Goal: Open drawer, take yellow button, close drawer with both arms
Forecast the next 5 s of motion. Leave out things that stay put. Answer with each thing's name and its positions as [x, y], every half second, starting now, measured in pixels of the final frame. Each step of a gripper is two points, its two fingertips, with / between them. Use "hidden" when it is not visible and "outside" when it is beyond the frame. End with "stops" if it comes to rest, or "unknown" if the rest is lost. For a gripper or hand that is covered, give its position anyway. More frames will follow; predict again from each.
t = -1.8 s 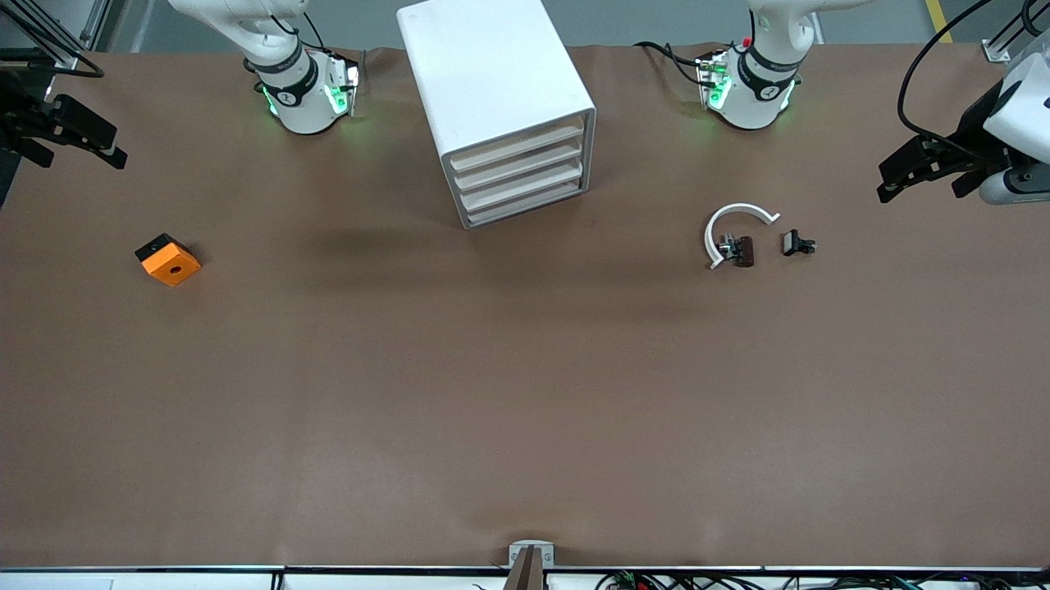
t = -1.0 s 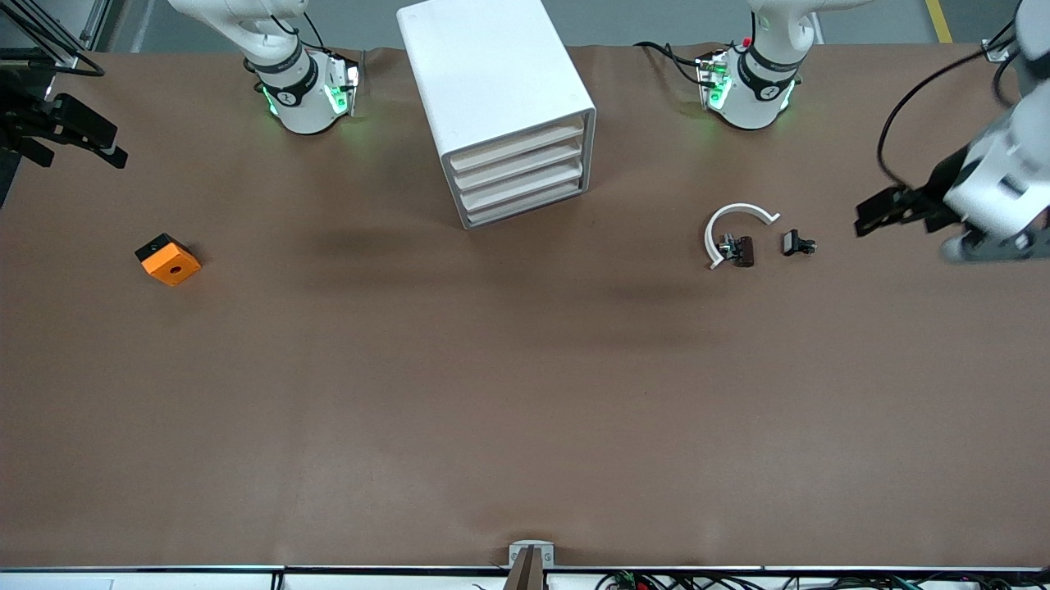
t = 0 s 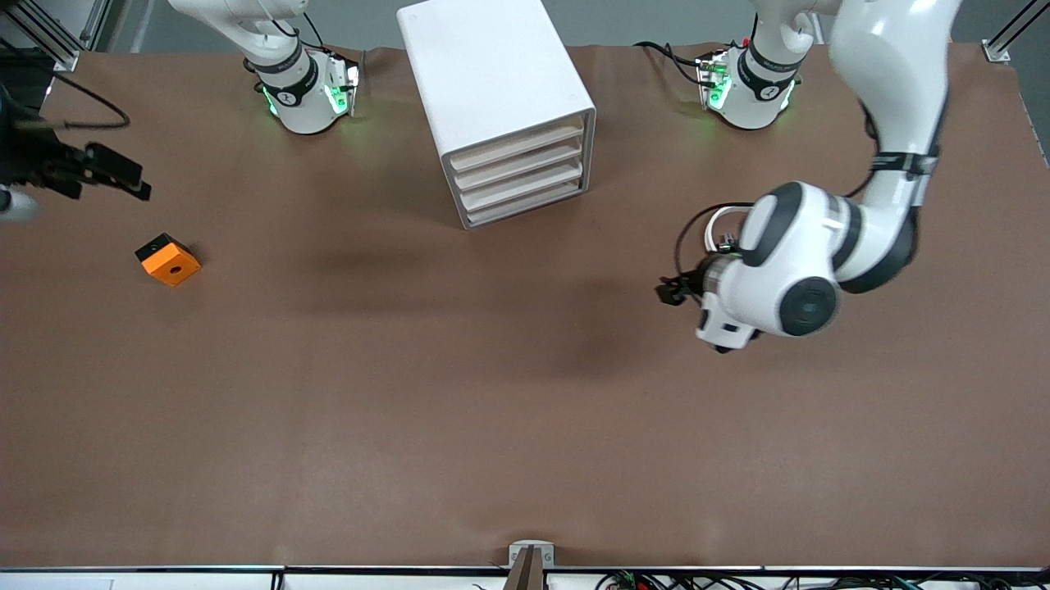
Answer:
robot's left gripper: [665, 278]/[707, 253] [607, 264]/[634, 226] [581, 251]/[597, 208] [596, 236]/[608, 195] [574, 234]/[577, 194] [546, 222]/[539, 186] [529, 205]/[522, 176] [521, 186]/[515, 159] [514, 175]/[510, 152] [510, 158]/[507, 143] [506, 148]/[504, 138]
robot's right gripper: [84, 194]/[148, 195] [115, 230]/[173, 232] [108, 231]/[167, 233] [104, 230]/[163, 233] [111, 232]/[170, 234] [116, 235]/[174, 237] stops

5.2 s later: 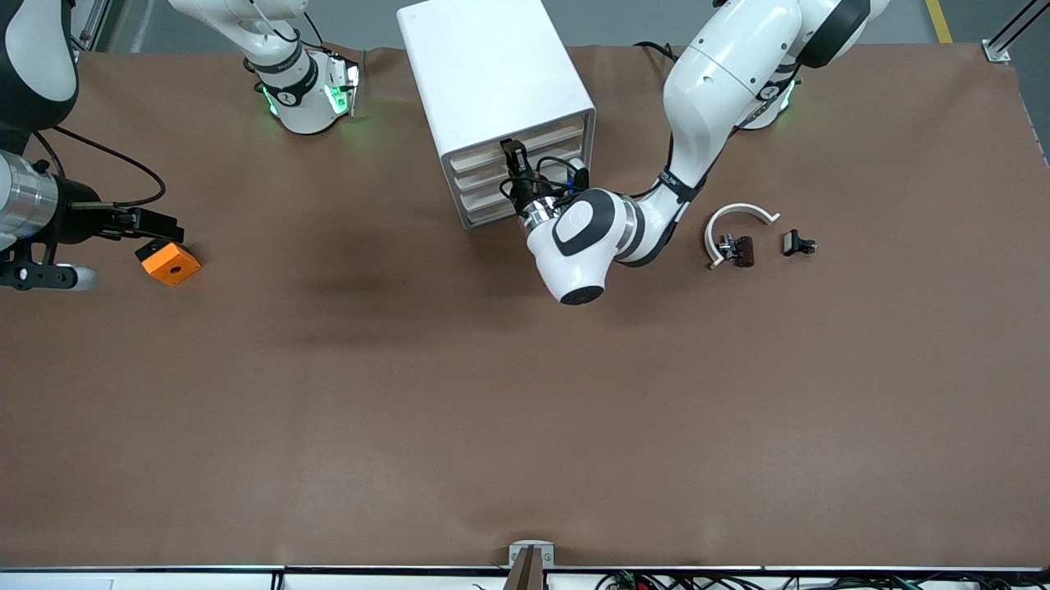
white top drawer: [499, 87] [500, 91] [505, 108] [510, 126] [516, 143] [517, 148] stops
yellow button with black body: hidden hidden hidden [551, 151] [557, 167] [561, 170] stops
robot's left gripper: [503, 140]/[502, 137] [505, 144]/[504, 141] [513, 163]/[512, 160] [510, 178]/[509, 175] [517, 197]/[516, 194] [520, 209]/[519, 202] [535, 254]/[527, 220] [559, 292]/[558, 245] [635, 324]/[643, 270] [708, 340]/[740, 298] [730, 344]/[778, 319]
robot's right gripper: [123, 233]/[180, 236] [123, 233]/[180, 236] [119, 234]/[176, 237] [120, 237]/[177, 240] [122, 238]/[179, 241] [122, 238]/[178, 241] [165, 228]/[217, 249] [270, 196]/[312, 236] [401, 155]/[429, 201] [491, 153]/[510, 199] [523, 165]/[536, 210]

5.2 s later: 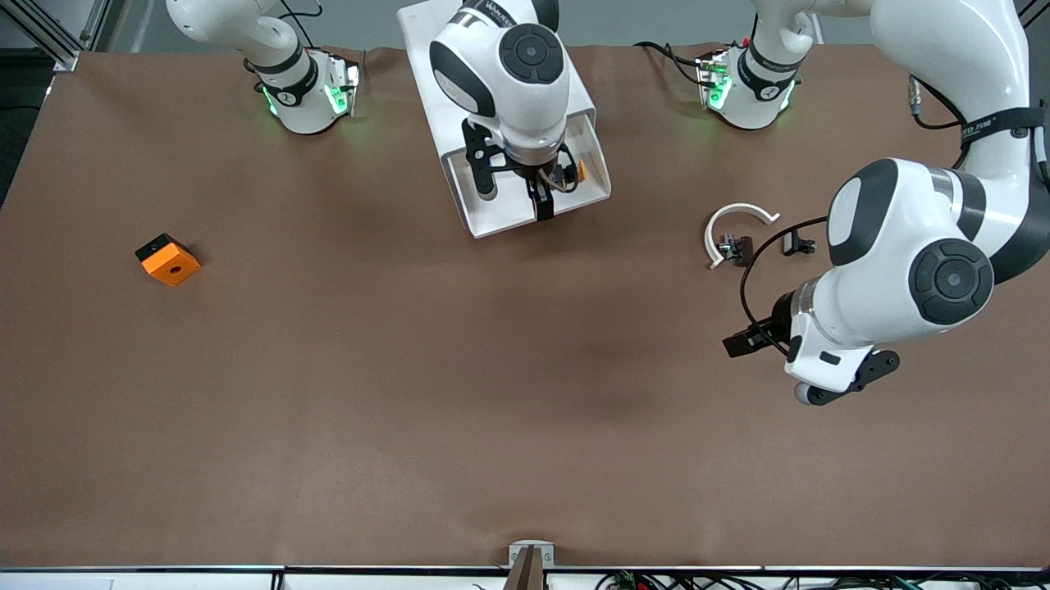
white top drawer: [518, 154] [518, 154] [518, 154] [518, 154] [518, 154] [518, 154] [518, 154] [518, 154] [518, 154] [517, 149] [508, 118]
yellow button with black body: [563, 175] [563, 175] [563, 175] [563, 175] [563, 175] [561, 174] [558, 172] [534, 168] [468, 160] [334, 191] [265, 238]
robot's left gripper: [733, 342]/[782, 318] [705, 325]/[755, 305] [694, 314]/[744, 296] [694, 303]/[742, 285] [692, 302]/[741, 284] [689, 302]/[738, 284] [653, 295]/[701, 279] [612, 260]/[659, 246] [571, 241]/[616, 228] [545, 218]/[590, 209] [523, 189]/[567, 180]
robot's right gripper: [527, 168]/[539, 213] [536, 167]/[548, 212] [550, 157]/[564, 201] [552, 156]/[566, 199] [555, 169]/[564, 191] [557, 168]/[565, 188] [553, 166]/[563, 186] [511, 165]/[532, 179] [431, 167]/[457, 175] [311, 199]/[338, 202] [254, 243]/[279, 244]

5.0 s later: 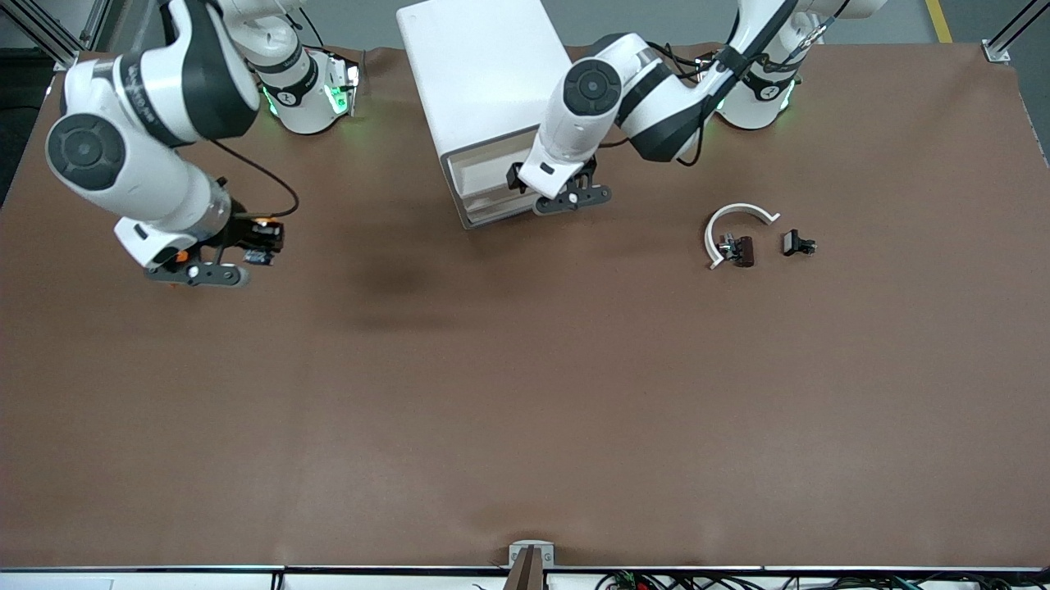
white top drawer: [507, 116] [499, 87] stops
yellow button with black body: [261, 241] [238, 269] [220, 284] [202, 297] [217, 303] stops
robot's left gripper: [522, 188]/[566, 178] [508, 168]/[551, 158] [502, 165]/[545, 153] [526, 224]/[566, 202] [618, 310]/[654, 280] [734, 352]/[772, 324] [785, 357]/[830, 330] [807, 308]/[863, 285] [894, 246]/[960, 230] [939, 198]/[1012, 184] [933, 189]/[1005, 176]
robot's right gripper: [251, 245]/[276, 246] [227, 274]/[250, 276] [202, 287]/[224, 289] [193, 300]/[213, 301] [207, 307]/[226, 308] [212, 309]/[231, 310] [200, 309]/[237, 311] [185, 307]/[227, 310] [150, 279]/[196, 284] [87, 245]/[142, 251] [49, 237]/[112, 241]

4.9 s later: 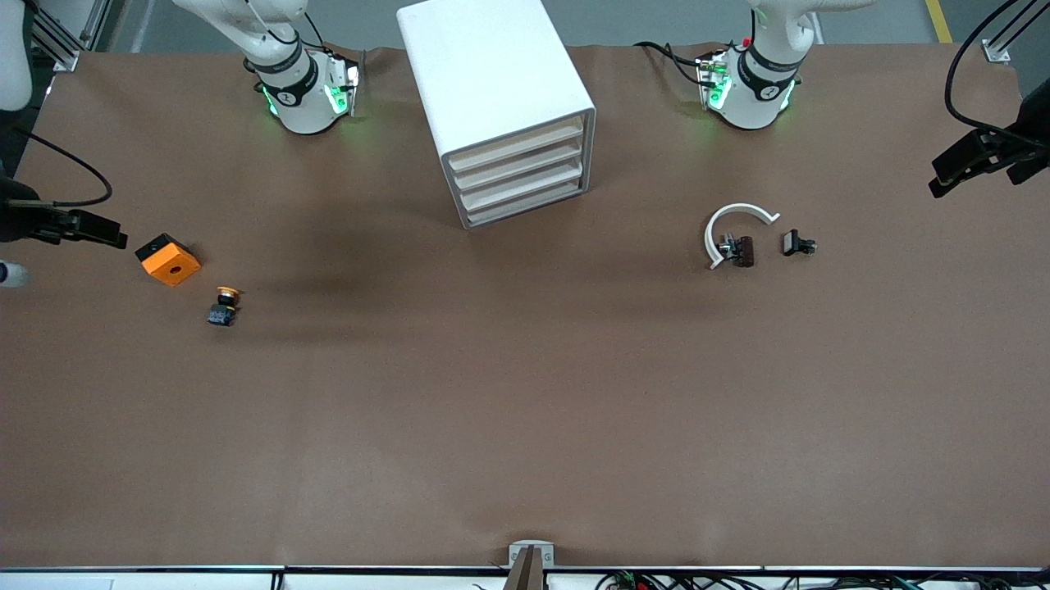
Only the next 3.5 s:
robot's left gripper: [935, 192]/[1007, 178] [913, 182]/[982, 173] [877, 176]/[945, 171] [888, 180]/[959, 174] [901, 175]/[971, 168] stops
robot's right gripper: [63, 238]/[123, 243] [15, 225]/[83, 231] [53, 197]/[118, 198] [31, 170]/[100, 172] [36, 166]/[106, 166] [44, 165]/[113, 166] stops

